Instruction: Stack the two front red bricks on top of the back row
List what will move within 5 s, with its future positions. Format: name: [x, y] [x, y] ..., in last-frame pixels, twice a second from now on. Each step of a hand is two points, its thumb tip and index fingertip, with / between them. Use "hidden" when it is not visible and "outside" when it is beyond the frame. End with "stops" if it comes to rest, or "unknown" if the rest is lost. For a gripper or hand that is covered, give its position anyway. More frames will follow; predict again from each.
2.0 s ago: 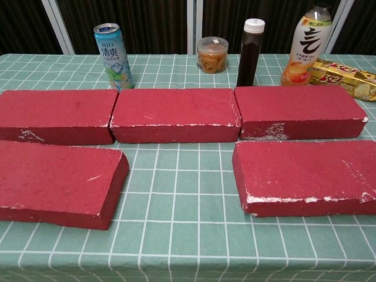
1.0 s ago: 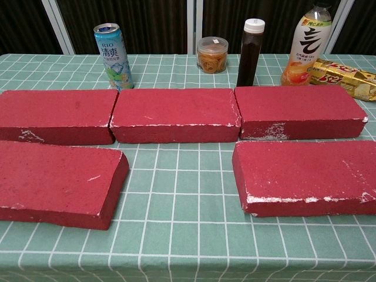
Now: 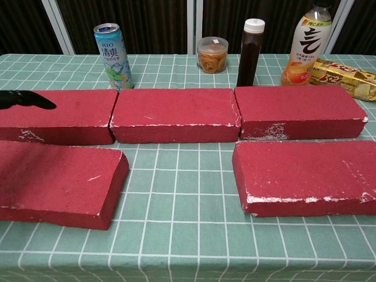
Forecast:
red brick: [54, 183] [54, 183] [54, 183] [54, 183] [54, 180] [58, 104] [78, 75] [98, 89] [96, 96] [100, 95] [100, 98]
left robot hand: [0, 188]/[56, 107] [54, 223]/[115, 140] [53, 221]/[107, 142] [51, 220]/[102, 144] [48, 217]/[102, 137] [54, 136]/[100, 60] [109, 94]/[129, 39] [126, 109]/[147, 56] [125, 114]/[145, 63] [127, 116]/[150, 65] [127, 118]/[150, 67]

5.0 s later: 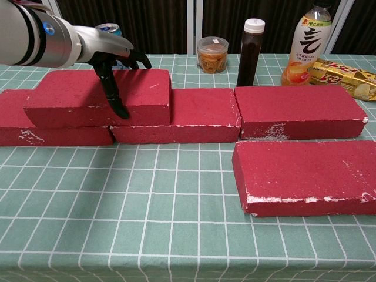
left robot hand: [127, 118]/[150, 67] [129, 117]/[153, 66] [130, 118]/[154, 68] [129, 120]/[155, 69] [128, 119]/[155, 68] [88, 89]/[116, 27] outside outside outside outside outside
right robot hand: outside outside outside outside outside outside outside [375, 203]/[316, 125] [356, 207]/[296, 131] [338, 210]/[283, 135] [332, 212]/[280, 135]

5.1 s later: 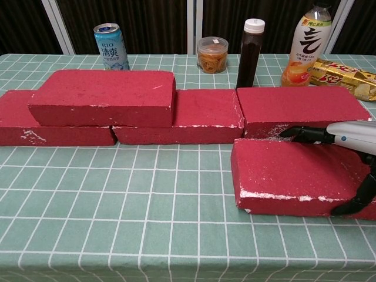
red brick with chipped white edge: [310, 179] [310, 135] [294, 72] [264, 78] [251, 89] [247, 92] [245, 94] [243, 94] [242, 94] [240, 93] [240, 96]
right robot hand: [332, 212]/[280, 135] [335, 171]/[283, 89] [308, 100]/[258, 33] [276, 99]/[230, 45] [263, 109]/[220, 56] [258, 112]/[217, 58] [254, 115]/[215, 62] [253, 115]/[213, 62] [251, 115]/[213, 61] [250, 113]/[211, 60] [249, 117]/[211, 65]

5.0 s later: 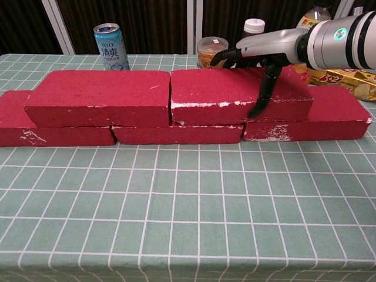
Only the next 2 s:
right robot hand: [249, 117]/[211, 65] [251, 119]/[211, 68] [248, 112]/[209, 57] [304, 70]/[276, 0] outside

